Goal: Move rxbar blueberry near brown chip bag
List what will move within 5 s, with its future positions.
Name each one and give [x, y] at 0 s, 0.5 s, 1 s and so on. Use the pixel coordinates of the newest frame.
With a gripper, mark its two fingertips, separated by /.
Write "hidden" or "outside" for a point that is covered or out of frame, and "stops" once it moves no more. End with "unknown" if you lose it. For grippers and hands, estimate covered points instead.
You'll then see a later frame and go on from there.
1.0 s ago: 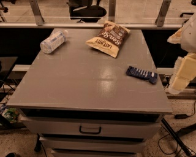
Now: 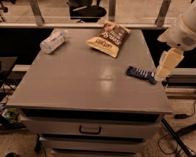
dark blue rxbar blueberry bar: [142, 75] [142, 75] [142, 75] [142, 75] [142, 75] [141, 75] [140, 74] [140, 71] [139, 66] [136, 55] [132, 48]
robot gripper with tan fingers: [158, 79]/[158, 39] [152, 77]/[154, 42] [149, 81]/[152, 48] [147, 84]/[149, 54] [144, 86]/[146, 59] [141, 83]/[142, 67] [140, 77]/[140, 69] [140, 75]/[140, 66] [139, 69]/[139, 61] [135, 58]/[136, 50] [131, 50]/[132, 43]

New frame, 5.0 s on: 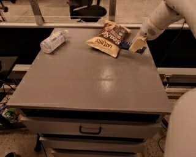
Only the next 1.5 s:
dark blue rxbar blueberry bar: [132, 48] [131, 45] [131, 49] [131, 54]

